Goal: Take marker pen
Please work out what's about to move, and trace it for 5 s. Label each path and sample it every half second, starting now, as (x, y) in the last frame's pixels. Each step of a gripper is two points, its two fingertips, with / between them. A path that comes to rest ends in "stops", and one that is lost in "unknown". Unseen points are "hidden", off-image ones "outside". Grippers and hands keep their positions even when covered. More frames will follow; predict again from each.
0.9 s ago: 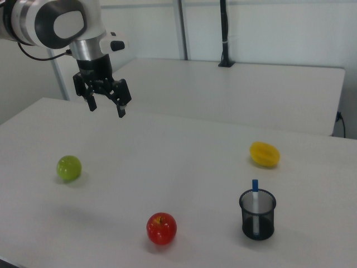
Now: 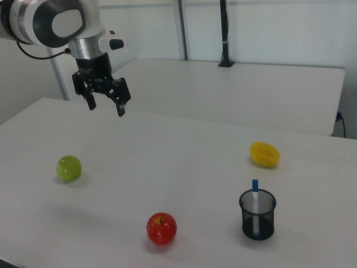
blue and white marker pen: (255, 207) (255, 207) (255, 207) (255, 207) (255, 207) (255, 207) (255, 207) (254, 207) (253, 197) (254, 161) (221, 125)
gripper: (122, 114)/(95, 109) (133, 115)/(107, 110) (172, 111)/(144, 107) (217, 113)/(189, 109) (250, 137)/(226, 133) (263, 162)/(241, 158) (267, 179)/(249, 175) (263, 186)/(253, 184) (262, 182)/(256, 181) (264, 143)/(258, 142) (232, 95)/(227, 94)

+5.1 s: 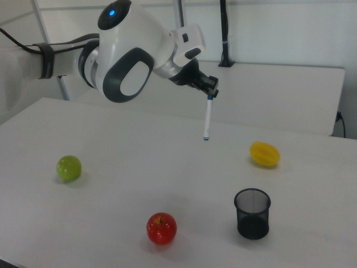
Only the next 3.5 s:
blue and white marker pen: (209, 115) (165, 135) (141, 151) (140, 163) (139, 175) (142, 182) (151, 185) (157, 187)
gripper: (216, 94)/(211, 92) (167, 111)/(162, 110) (144, 141)/(140, 140) (134, 153)/(130, 151) (140, 154)/(122, 148) (133, 128)/(110, 121) (115, 116)/(93, 106) (120, 113)/(95, 106)

